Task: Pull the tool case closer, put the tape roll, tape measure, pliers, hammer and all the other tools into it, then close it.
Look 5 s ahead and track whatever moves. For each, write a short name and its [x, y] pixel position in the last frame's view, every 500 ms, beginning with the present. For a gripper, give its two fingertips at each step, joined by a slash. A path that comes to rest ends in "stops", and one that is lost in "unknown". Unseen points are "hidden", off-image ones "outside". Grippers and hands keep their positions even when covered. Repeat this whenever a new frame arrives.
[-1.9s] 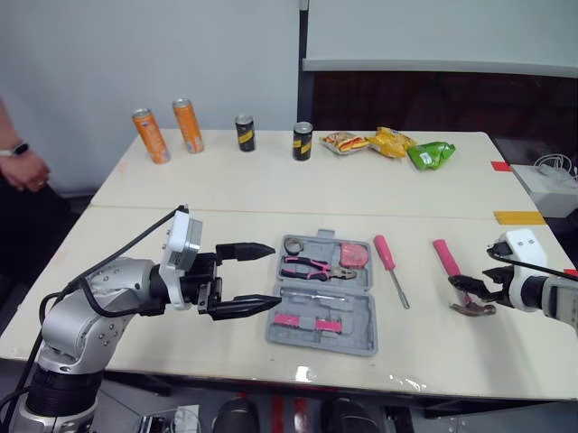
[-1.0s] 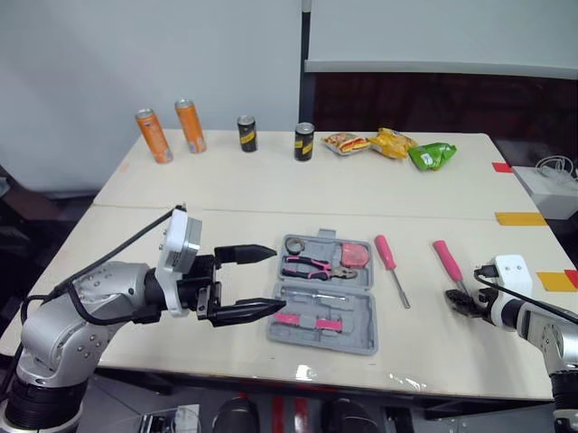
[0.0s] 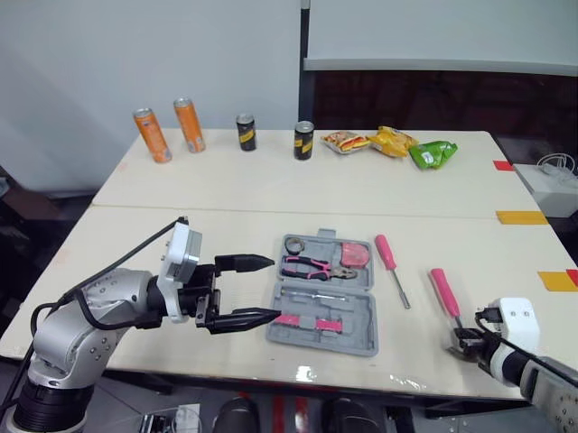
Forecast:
pink-handled hammer: [454, 316] [447, 319] [442, 316] [425, 297] [356, 297] [339, 302] [322, 307] [312, 310] stops
grey tool case: [322, 295] [322, 295] [322, 295] [322, 295] [319, 295] [317, 294] [315, 294] [314, 294] [315, 294] [314, 295] [310, 297]
left gripper: [275, 262]/[282, 312] [274, 274]/[279, 325] [273, 281]/[276, 334] [256, 272]/[259, 323] [204, 267]/[205, 316] [196, 274]/[197, 323] [187, 281]/[189, 330] [184, 285]/[186, 333] [187, 283]/[189, 332] [191, 282]/[193, 330] [193, 281]/[197, 328]
right gripper: [454, 330]/[454, 344] [449, 334]/[450, 343] [446, 333]/[447, 338] [434, 312]/[432, 318] [375, 300]/[374, 308] [350, 303]/[348, 310] [326, 306]/[323, 312] [311, 303]/[308, 311] [313, 292]/[310, 307] [314, 288]/[312, 303] [314, 295]/[314, 301]

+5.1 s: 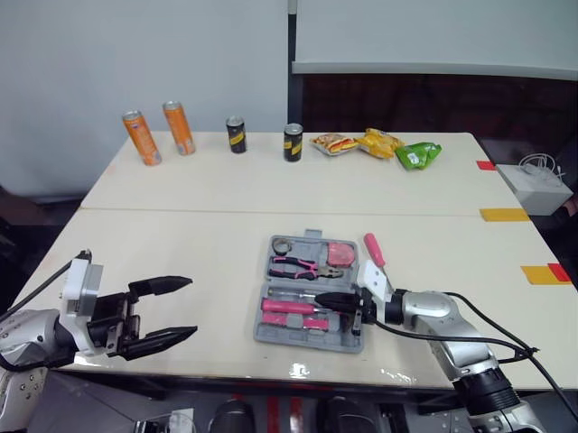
left gripper: [193, 281]/[198, 327] [190, 285]/[196, 331] [192, 289]/[199, 335] [194, 291]/[203, 336] [193, 292]/[205, 331] [186, 303]/[198, 337] [200, 282]/[208, 321] [215, 262]/[220, 306] stops
right gripper: [314, 297]/[314, 300] [308, 308]/[308, 310] [308, 311]/[308, 313] [311, 307]/[311, 310] [342, 289]/[339, 296] [423, 310]/[405, 329] [416, 280]/[389, 294] [402, 257]/[371, 267] [385, 254]/[361, 263] [380, 259]/[367, 263] [385, 267]/[374, 270]

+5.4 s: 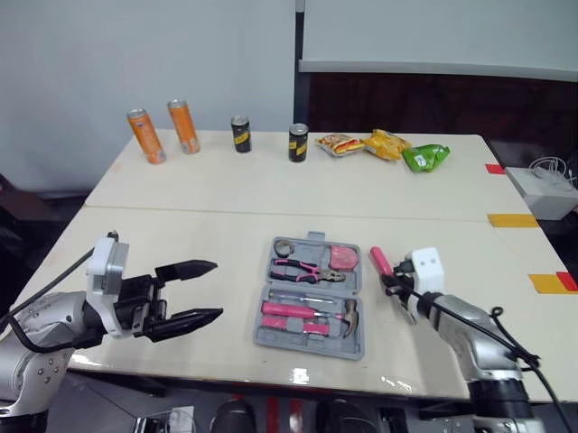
pink-handled screwdriver: [391, 281] [402, 308] [414, 335] [412, 335] [393, 329] [362, 320] [332, 316] [304, 336] [301, 341] [309, 338] [299, 336]
left gripper: [218, 265]/[223, 310] [222, 278]/[223, 327] [226, 291]/[223, 345] [228, 295]/[225, 347] [221, 292]/[217, 344] [207, 287]/[203, 338] [192, 283]/[188, 334] [177, 289]/[172, 337] [174, 297]/[169, 345] [173, 301]/[168, 351] [174, 304]/[169, 353]
right gripper: [390, 272]/[380, 277] [401, 298]/[391, 301] [412, 323]/[401, 326] [411, 328]/[399, 330] [391, 323]/[380, 328] [358, 312]/[351, 322] [327, 307]/[322, 320] [299, 329]/[295, 338] [293, 335]/[289, 343] [299, 331]/[295, 340] [289, 330]/[285, 339]

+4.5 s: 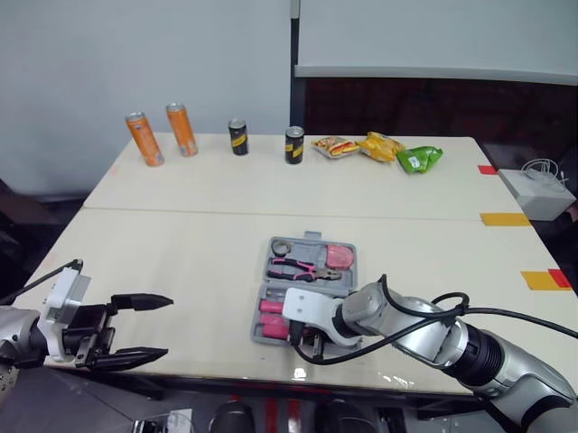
pink-handled hammer: [309, 315] [300, 312] [293, 312] [288, 316] stops
pink-handled screwdriver: [309, 338] [299, 336] [292, 336] [283, 340] [282, 342] stops
grey tool case: [310, 297] [302, 295] [294, 295] [291, 299] [290, 300] stops
left gripper: [173, 301]/[168, 351] [174, 304]/[169, 353] [173, 309]/[170, 358] [174, 309]/[171, 358] [178, 307]/[175, 357] [185, 305]/[181, 356] [186, 309]/[182, 359] [186, 312]/[183, 362] [188, 310]/[187, 357] [188, 295]/[196, 332] [182, 296]/[196, 321]
right gripper: [299, 331]/[295, 340] [289, 330]/[285, 339] [281, 330]/[277, 340] [273, 327]/[267, 351] [272, 324]/[265, 343] [269, 329]/[267, 334] [268, 334]/[267, 337] [268, 339]/[268, 342] [273, 332]/[273, 335] [309, 300]/[305, 308] [392, 315]/[374, 340]

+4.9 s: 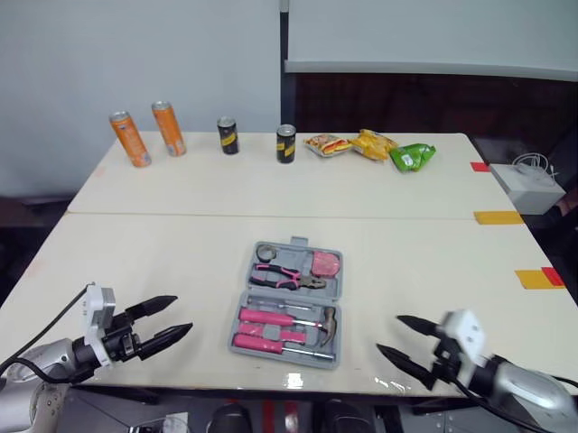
pink-handled hammer: [287, 318] [287, 318] [287, 318] [290, 318] [297, 318] [300, 318] [314, 329] [323, 341] [326, 343] [325, 343] [321, 342]
pink-handled screwdriver: [280, 346] [280, 346] [280, 346] [283, 345] [290, 343] [295, 344] [314, 359] [321, 371] stops
grey tool case: [290, 304] [291, 304] [293, 303] [297, 302] [302, 301] [304, 301] [316, 310] [325, 322] [329, 324] [328, 324] [324, 322]
left gripper: [178, 297]/[193, 324] [197, 293]/[206, 310] [216, 290]/[218, 297] [237, 286]/[237, 288] [253, 283]/[253, 286] [262, 286]/[261, 288] [271, 300]/[270, 303] [280, 309]/[279, 310] [283, 309]/[283, 310] [282, 309]/[281, 310] [278, 309]/[277, 311]
right gripper: [396, 317]/[376, 344] [378, 309]/[366, 326] [360, 302]/[357, 309] [350, 300]/[350, 303] [348, 298]/[348, 300] [345, 295]/[345, 298] [355, 301]/[356, 303] [366, 313]/[367, 316] [372, 316]/[373, 319] [370, 316]/[371, 318] [366, 315]/[367, 318]

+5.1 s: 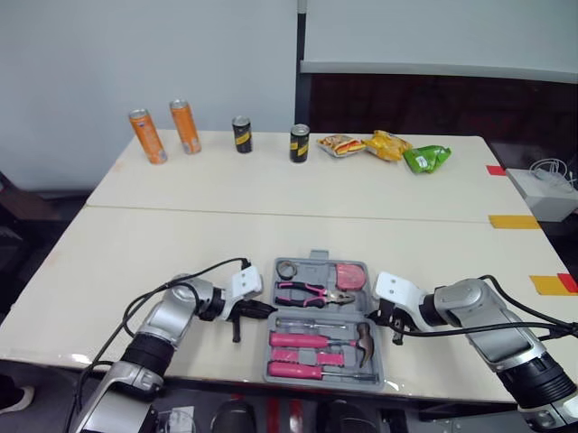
grey tool case: [323, 322] [323, 322] [323, 322] [323, 322] [323, 322] [323, 322] [323, 322] [321, 323] [319, 323] [319, 328] [323, 347]
left gripper: [277, 309]/[276, 311] [275, 310]/[275, 313] [234, 306]/[241, 324] [193, 302]/[208, 335] [255, 301]/[259, 326] [290, 323]/[290, 326] [291, 333]/[291, 336] [287, 337]/[287, 341] [283, 342]/[283, 346] [275, 336]/[275, 340] [248, 289]/[248, 293]
right gripper: [365, 315]/[366, 318] [366, 316]/[367, 318] [415, 322]/[406, 338] [465, 328]/[446, 358] [407, 287]/[395, 311] [380, 286]/[370, 299] [358, 291]/[356, 294] [353, 285]/[352, 289] [349, 280]/[348, 283] [347, 277]/[347, 286] [359, 287]/[354, 324]

